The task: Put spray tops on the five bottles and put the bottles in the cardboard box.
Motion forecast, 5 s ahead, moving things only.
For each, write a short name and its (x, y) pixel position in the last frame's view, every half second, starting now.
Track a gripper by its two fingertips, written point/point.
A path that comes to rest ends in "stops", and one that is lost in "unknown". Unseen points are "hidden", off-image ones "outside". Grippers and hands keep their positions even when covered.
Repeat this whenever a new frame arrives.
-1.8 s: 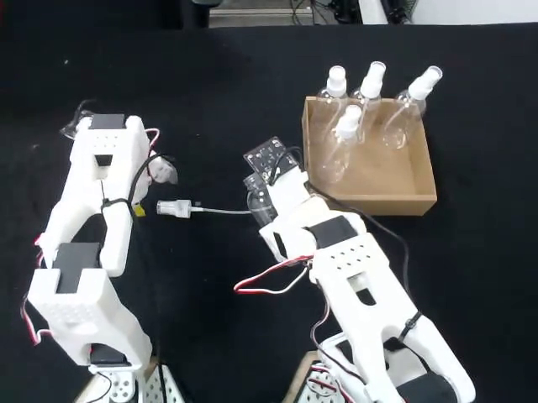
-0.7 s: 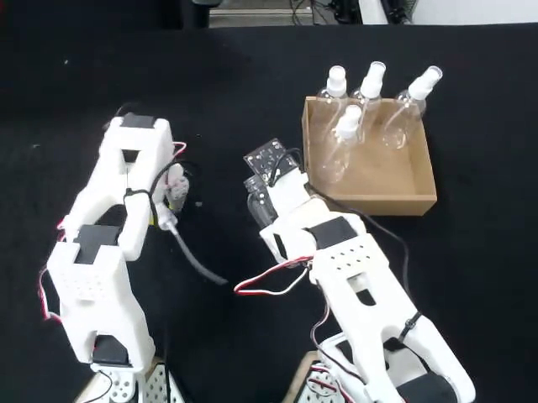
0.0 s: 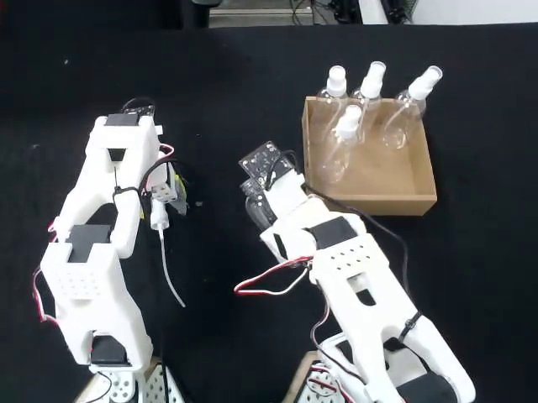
white spray top with tube: (161, 232) (158, 235) (152, 237) (163, 186) (173, 135) (202, 88) (232, 90) (240, 95) (259, 90) (271, 91) (284, 91)
clear plastic bottle: (262, 206) (262, 206) (265, 202) (268, 203) (270, 203) stops
left gripper: (143, 217)/(182, 196) (145, 222)/(171, 209) (144, 225)/(163, 219) (151, 170)/(173, 165) (158, 116)/(183, 111) (185, 74)/(216, 70) (214, 76)/(249, 76) (224, 79)/(261, 81) (246, 72)/(284, 76) (261, 74)/(298, 79) (276, 75)/(312, 80)
right gripper: (249, 208)/(276, 194) (249, 208)/(276, 194) (250, 204)/(278, 191) (253, 208)/(283, 194) (255, 212)/(288, 196) (257, 214)/(293, 199) (258, 215)/(297, 199) (259, 216)/(298, 200) (257, 214)/(296, 197) stops

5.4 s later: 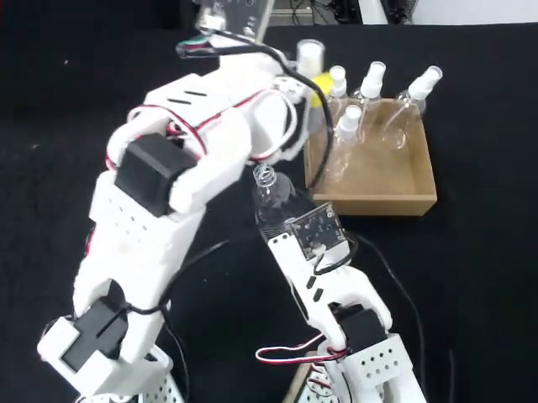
white spray top with tube: (299, 90) (277, 81) (282, 86) (269, 144) (267, 168) (416, 157) (535, 148) hidden hidden hidden hidden
clear plastic bottle: (275, 202) (275, 203) (276, 202) (276, 203) (278, 202) (409, 193) (515, 191) (524, 216) (531, 220) hidden hidden
left gripper: (293, 74)/(329, 78) (267, 65)/(304, 65) (271, 69)/(308, 72) (261, 126)/(311, 130) (206, 102)/(258, 104) (183, 153)/(224, 154) (163, 196)/(195, 197) (160, 206)/(192, 208) stops
right gripper: (256, 212)/(296, 195) (256, 213)/(295, 196) (256, 212)/(296, 195) (256, 212)/(296, 195) (258, 212)/(298, 194) (387, 196)/(424, 193) (493, 186)/(527, 198) (509, 201)/(536, 220) (519, 202)/(536, 226) (530, 214)/(536, 239) (529, 216)/(536, 241)

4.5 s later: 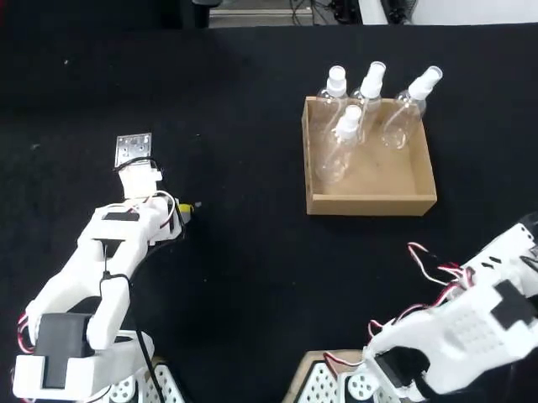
right gripper: (530, 214)/(536, 239) (529, 216)/(536, 241) (528, 217)/(536, 243) (528, 217)/(536, 243) (528, 218)/(536, 243) (529, 220)/(536, 244) (531, 219)/(536, 243) (536, 212)/(536, 236) (536, 207)/(536, 231) (536, 201)/(536, 225) (536, 202)/(536, 225)

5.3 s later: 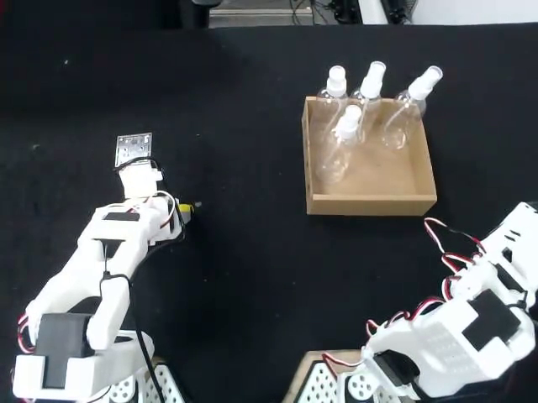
right gripper: (536, 199)/(536, 222) (536, 199)/(536, 222) (536, 200)/(536, 223) (536, 205)/(536, 228) (536, 205)/(536, 228) (536, 198)/(536, 222) (536, 189)/(536, 212) (536, 191)/(536, 215) (536, 192)/(536, 216) (536, 189)/(536, 212) (523, 137)/(536, 156)

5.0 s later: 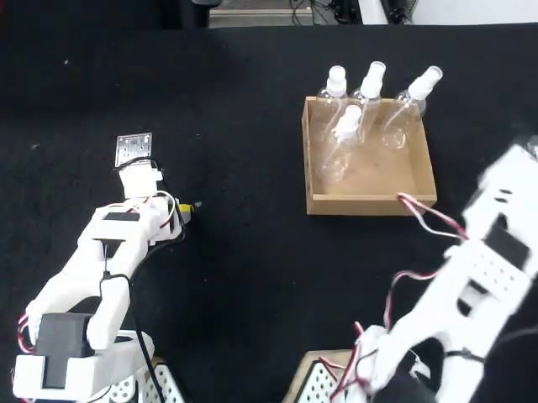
white spray top with tube: hidden (456, 119) (426, 127) (414, 126) (417, 129) (422, 131) (422, 134) stops
clear plastic bottle: (531, 154) (426, 137) (404, 148) (396, 149) (398, 152) (401, 157) (402, 161) (403, 164) stops
left gripper: (160, 206)/(192, 208) (160, 206)/(192, 208) (160, 206)/(192, 208) (160, 206)/(192, 208) (160, 206)/(192, 208) (160, 206)/(192, 208) (160, 206)/(192, 208) (160, 206)/(192, 208) (155, 206)/(179, 208) (144, 206)/(156, 206) (126, 204)/(137, 202)
right gripper: (523, 137)/(536, 156) (411, 123)/(441, 139) (393, 131)/(423, 144) (388, 130)/(417, 142) (388, 133)/(419, 144) (391, 133)/(427, 147) (386, 144)/(425, 157) (381, 158)/(424, 169) (375, 193)/(419, 202) (368, 240)/(404, 245) (368, 269)/(392, 270)

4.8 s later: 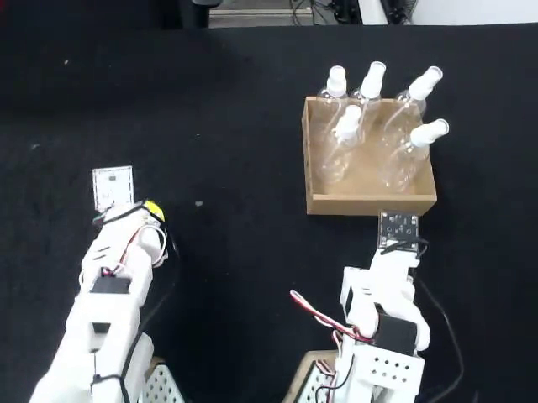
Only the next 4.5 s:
left gripper: (137, 204)/(149, 203) (109, 203)/(120, 201) (123, 235)/(134, 233) (136, 266)/(148, 266) stops

